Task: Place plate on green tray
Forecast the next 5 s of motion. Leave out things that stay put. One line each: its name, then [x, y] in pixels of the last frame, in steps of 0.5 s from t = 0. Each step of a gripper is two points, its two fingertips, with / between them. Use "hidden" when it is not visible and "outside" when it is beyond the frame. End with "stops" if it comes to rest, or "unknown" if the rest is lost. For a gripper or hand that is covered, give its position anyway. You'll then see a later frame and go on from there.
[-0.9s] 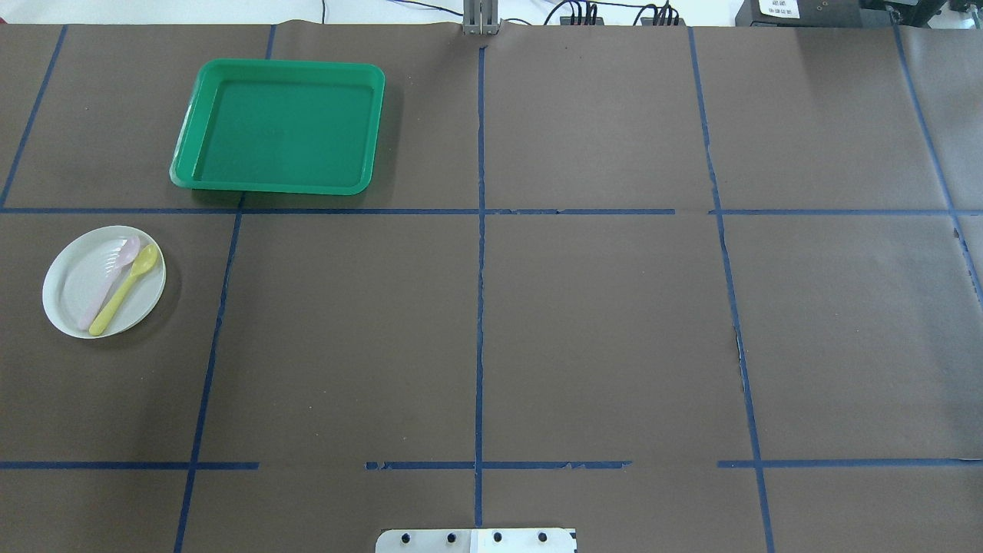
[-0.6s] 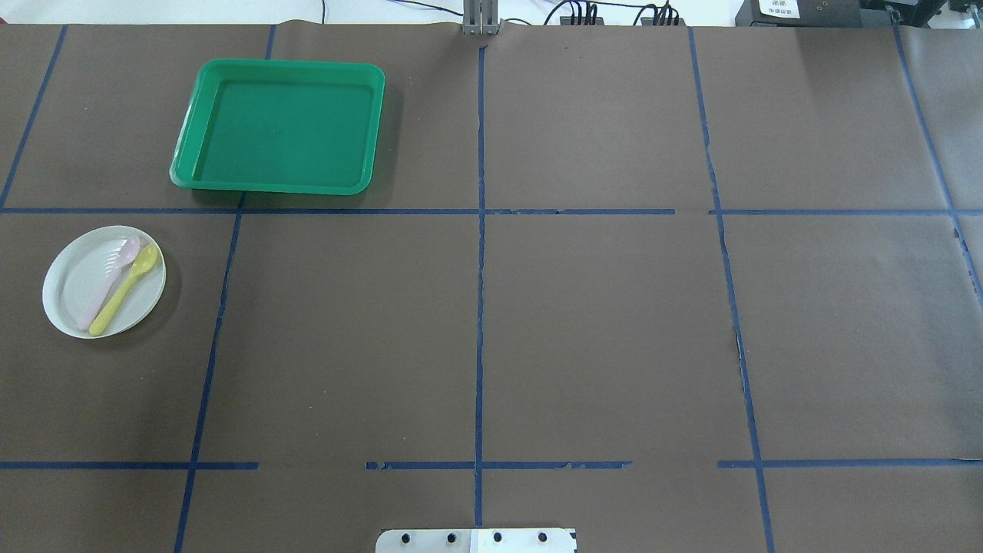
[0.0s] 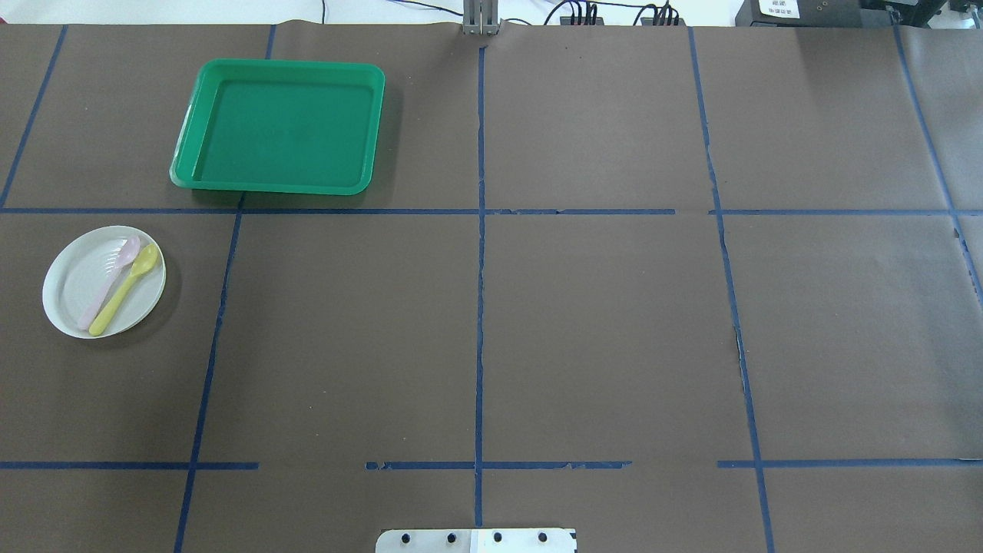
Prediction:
white plate with two spoons: [104, 281] [104, 281] [104, 281] [104, 281] [104, 281] [119, 294] [156, 267] [232, 174] [259, 137] [280, 129] [290, 137]
black robot gripper: outside outside outside [61, 267]/[22, 274] [71, 276]/[49, 284] [77, 283]/[65, 288] [106, 257]/[100, 260] [180, 178]/[176, 181] [210, 146]/[205, 149] [234, 141]/[229, 145] [232, 140]/[207, 154]

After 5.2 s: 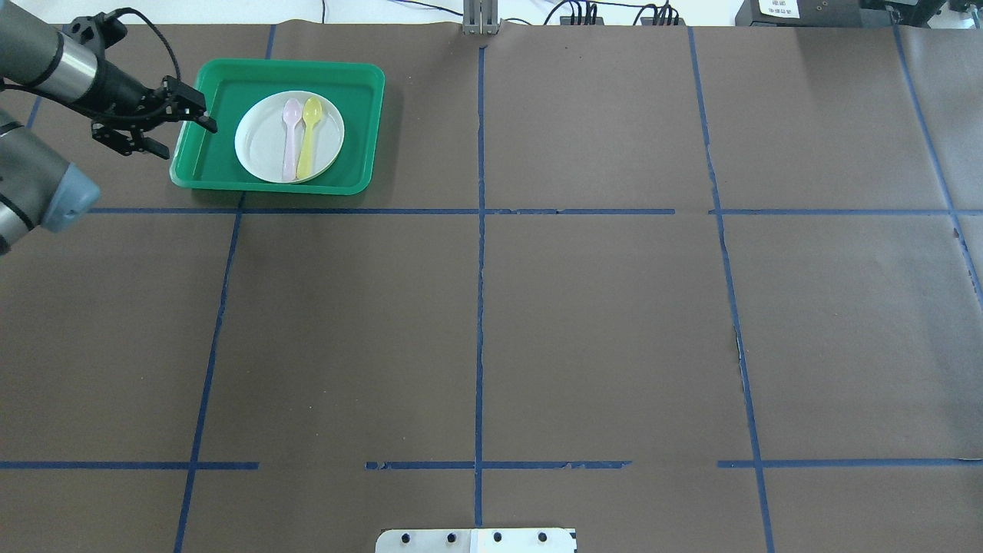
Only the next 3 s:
black robot gripper: [215, 128]/[169, 154] [124, 141]/[73, 155] outside outside outside outside outside

